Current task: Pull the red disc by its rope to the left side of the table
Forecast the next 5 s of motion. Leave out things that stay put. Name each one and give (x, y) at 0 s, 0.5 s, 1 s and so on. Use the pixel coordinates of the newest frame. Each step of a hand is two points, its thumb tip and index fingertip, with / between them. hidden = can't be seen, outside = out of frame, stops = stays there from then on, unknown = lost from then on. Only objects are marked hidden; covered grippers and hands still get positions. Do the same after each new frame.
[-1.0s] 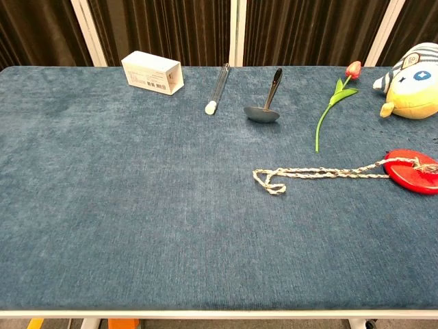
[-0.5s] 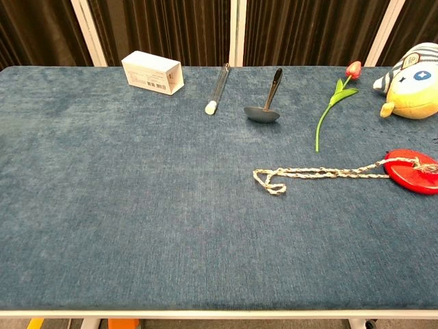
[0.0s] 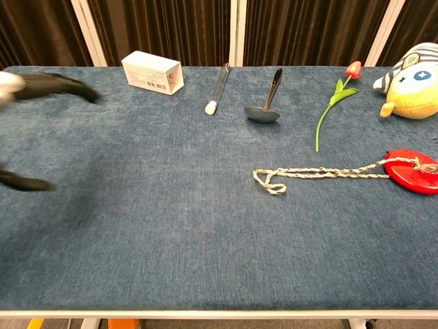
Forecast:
red disc: (415, 171) (415, 171) (415, 171) (415, 171) (415, 171) (415, 171) (407, 171) (352, 167) (210, 155) (87, 149) (44, 150)
braided rope: (338, 173) (338, 173) (338, 173) (338, 173) (338, 173) (335, 172) (327, 168) (267, 150) (132, 134) (44, 135) (25, 139)
five-fingered robot hand: (51, 186)/(98, 99) (196, 206)/(254, 141) (231, 201)/(286, 145) (239, 214)/(293, 166) (233, 209)/(285, 164) (234, 202)/(278, 167) (231, 185)/(253, 168) (183, 148)/(192, 138) outside outside outside

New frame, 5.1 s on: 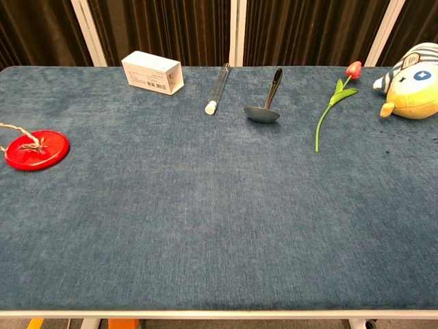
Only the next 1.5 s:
braided rope: (22, 139) (30, 144) (60, 156) (58, 155)

